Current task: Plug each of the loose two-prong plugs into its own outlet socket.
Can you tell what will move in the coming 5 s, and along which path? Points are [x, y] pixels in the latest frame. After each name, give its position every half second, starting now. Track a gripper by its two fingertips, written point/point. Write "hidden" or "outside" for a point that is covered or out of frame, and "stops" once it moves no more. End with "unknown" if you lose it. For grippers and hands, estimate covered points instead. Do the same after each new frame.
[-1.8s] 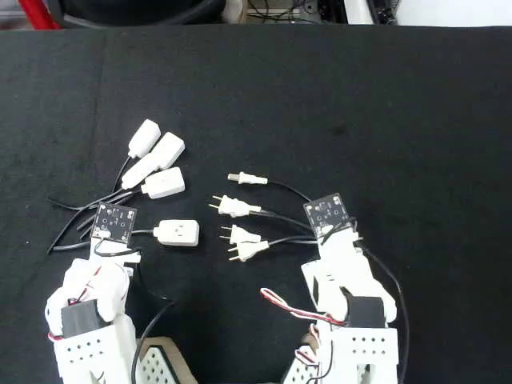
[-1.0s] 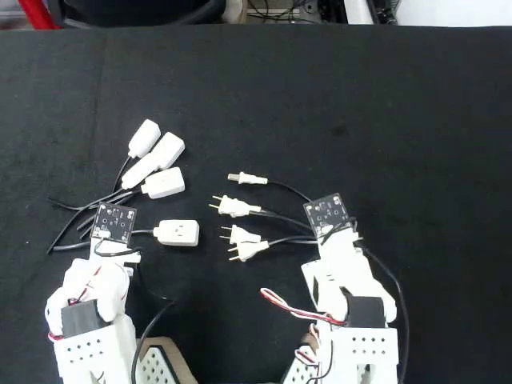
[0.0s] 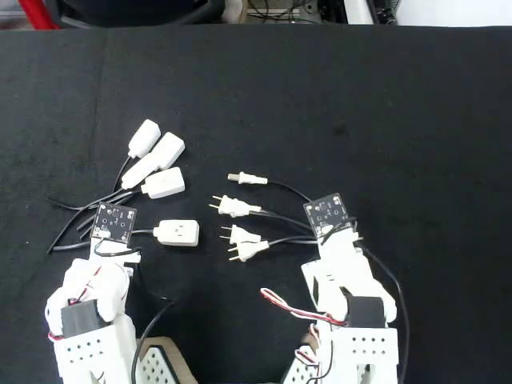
left gripper: [122, 267]/[114, 266] [122, 267]/[114, 266] [122, 267]/[114, 266] [122, 267]/[114, 266] [122, 267]/[114, 266] [122, 267]/[114, 266] [122, 267]/[114, 266] [122, 267]/[114, 266] [125, 267]/[117, 266] [139, 269]/[131, 265] [144, 253]/[133, 245]

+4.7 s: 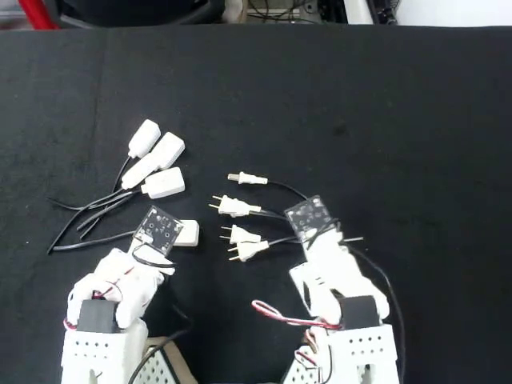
white outlet socket with black cord: [139, 171] [139, 171] [139, 171] [139, 171] hidden hidden [139, 174] [138, 177] [144, 183] [148, 189] hidden
white outlet socket with black cord: [164, 183] [164, 183] [164, 183] [164, 183] [165, 183] [169, 185] [171, 186] [171, 188] [177, 191] [182, 200] [183, 202]
left gripper: [144, 270]/[137, 265] [145, 241]/[131, 232] [145, 213]/[126, 199] [146, 185]/[120, 166] [146, 189]/[125, 170] [153, 188]/[129, 169] [154, 182]/[128, 165] [148, 184]/[128, 169] [156, 188]/[138, 173] [156, 195]/[140, 179] [175, 264]/[162, 244]
right gripper: [311, 258]/[320, 254] [320, 246]/[329, 244] [329, 235]/[339, 234] [338, 223]/[348, 224] [328, 189]/[337, 191] [325, 184]/[334, 186] [325, 184]/[334, 186] [325, 184]/[334, 186] [325, 186]/[334, 188] [325, 186]/[334, 188] [345, 188]/[354, 191]

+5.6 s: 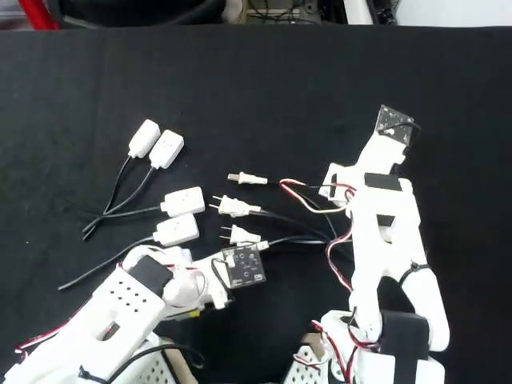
left gripper: [198, 313]/[194, 284] [181, 294]/[155, 268] [163, 272]/[120, 249] [148, 252]/[105, 233] [151, 252]/[107, 234] [152, 252]/[108, 234] [153, 254]/[109, 234] [153, 254]/[109, 234] [153, 254]/[109, 234] [156, 253]/[112, 232] [179, 244]/[129, 221]
right gripper: [352, 192]/[362, 196] [316, 183]/[326, 178] [282, 177]/[291, 163] [261, 186]/[260, 165] [252, 187]/[246, 169] [269, 184]/[262, 169] [337, 178]/[338, 162] [355, 175]/[356, 159] [351, 174]/[352, 158] [341, 170]/[342, 154] [291, 150]/[299, 138]

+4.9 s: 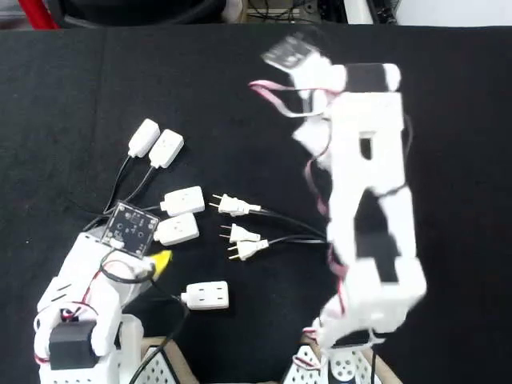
white two-prong plug with black cord: hidden [206, 153] [176, 189] [190, 206] [197, 210] hidden hidden hidden hidden hidden hidden
left gripper: [171, 251]/[124, 227] [209, 216]/[148, 197] [194, 214]/[143, 186] [193, 198]/[135, 188] [194, 197]/[134, 188] [156, 238]/[110, 224] [156, 254]/[114, 240] [154, 254]/[112, 240] [159, 258]/[118, 240] [183, 290]/[153, 251] [190, 339]/[190, 282]
right gripper: [314, 147]/[320, 134] [198, 163]/[213, 150] [165, 194]/[181, 180] [181, 211]/[197, 199] [187, 215]/[204, 202] [238, 238]/[251, 230] [216, 264]/[229, 256] [212, 275]/[226, 268] [230, 266]/[244, 260] [322, 210]/[337, 208] [381, 217]/[396, 219]

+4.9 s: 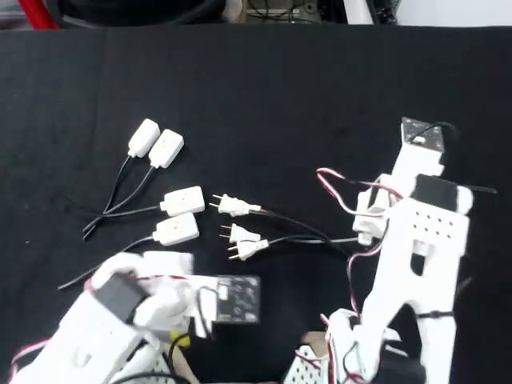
white outlet socket with black cord: hidden hidden hidden hidden [208, 294] hidden hidden [226, 295] stops
left gripper: [188, 342]/[189, 283] [199, 325]/[196, 279] [210, 307]/[203, 275] [212, 302]/[205, 274] [200, 316]/[200, 278] [205, 315]/[204, 279] [224, 291]/[216, 272] [221, 323]/[213, 275] [200, 293]/[179, 255] [170, 263]/[141, 246] [153, 264]/[126, 253]
right gripper: [382, 218]/[397, 219] [377, 217]/[392, 218] [372, 216]/[386, 217] [377, 218]/[391, 219] [396, 222]/[411, 225] [402, 235]/[416, 239] [398, 239]/[413, 243] [372, 235]/[387, 236] [357, 233]/[372, 232] [319, 237]/[334, 234] [293, 241]/[307, 237]

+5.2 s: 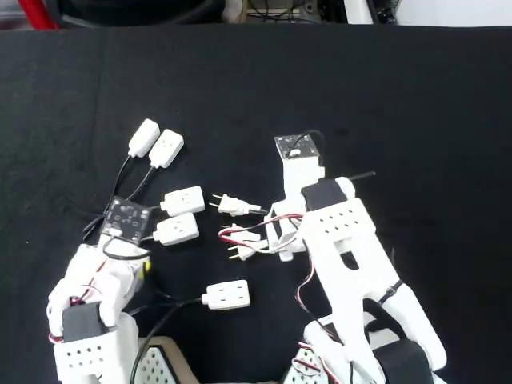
left gripper: [149, 265]/[123, 256] [140, 271]/[119, 262] [143, 271]/[121, 262] [194, 312]/[186, 257] [217, 332]/[203, 278] [210, 342]/[205, 286] [216, 332]/[209, 283] [220, 325]/[218, 283] [227, 330]/[221, 286] [222, 328]/[217, 282] [223, 326]/[219, 284]
right gripper: [290, 242]/[305, 238] [246, 266]/[259, 258] [248, 261]/[262, 254] [378, 211]/[393, 213] [378, 208]/[393, 210] [370, 206]/[385, 208] [370, 207]/[385, 209] [370, 207]/[385, 210] [370, 209]/[384, 211] stops

